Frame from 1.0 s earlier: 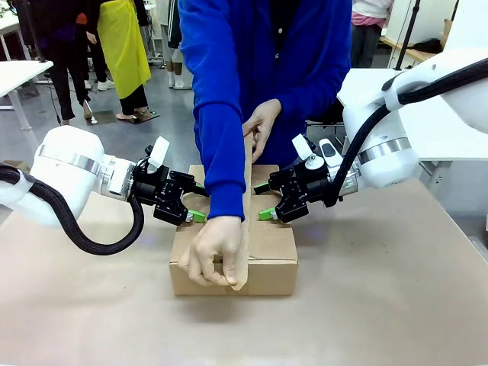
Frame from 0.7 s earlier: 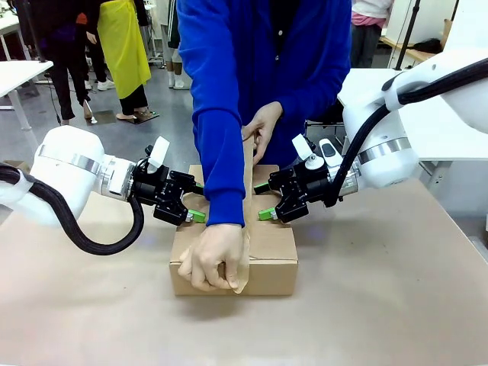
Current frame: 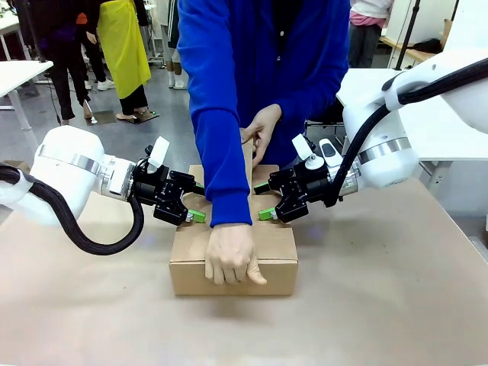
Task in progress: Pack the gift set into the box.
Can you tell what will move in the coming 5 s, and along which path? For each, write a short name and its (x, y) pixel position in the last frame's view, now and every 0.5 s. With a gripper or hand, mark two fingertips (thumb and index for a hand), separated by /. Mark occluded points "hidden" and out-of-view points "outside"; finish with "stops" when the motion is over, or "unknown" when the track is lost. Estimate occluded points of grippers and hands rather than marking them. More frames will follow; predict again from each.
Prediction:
brown packing tape strip: (240, 212) (239, 212) (239, 211) (239, 212) (239, 212) (239, 212) (239, 217) (239, 219) stops
hand on the left: (265, 283)/(241, 281) (266, 252)/(244, 275) (267, 222)/(246, 270) (266, 195)/(246, 238) (267, 175)/(244, 213) (266, 175)/(244, 211) (259, 170)/(245, 200) (255, 158)/(246, 183) (244, 159)/(237, 177) (234, 165)/(228, 179) (239, 162)/(233, 177)
hand on the right: (239, 142)/(253, 166) (238, 142)/(252, 167) (236, 143)/(251, 168) (236, 138)/(250, 163) (239, 133)/(252, 156) (242, 140)/(249, 156) (244, 152)/(250, 162) (247, 150)/(249, 162) (265, 144)/(260, 155) (289, 152)/(281, 158) (289, 162)/(287, 167)

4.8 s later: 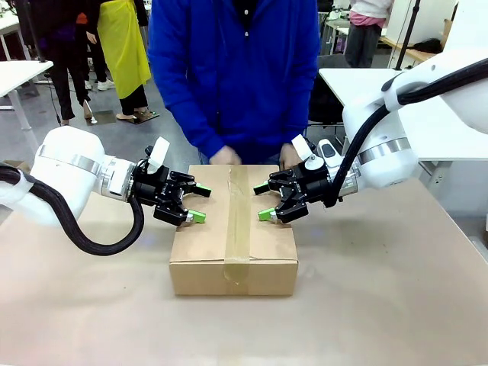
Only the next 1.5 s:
hand on the right: (287, 165)/(281, 169) (292, 158)/(297, 164) (289, 172)/(296, 175) (285, 173)/(293, 175)
robot's left gripper: (212, 219)/(218, 194) (207, 207)/(214, 180) (91, 174)/(106, 139) (40, 200)/(58, 163)
robot's right gripper: (262, 192)/(266, 215) (263, 171)/(269, 198) (388, 148)/(392, 176) (436, 172)/(433, 193)

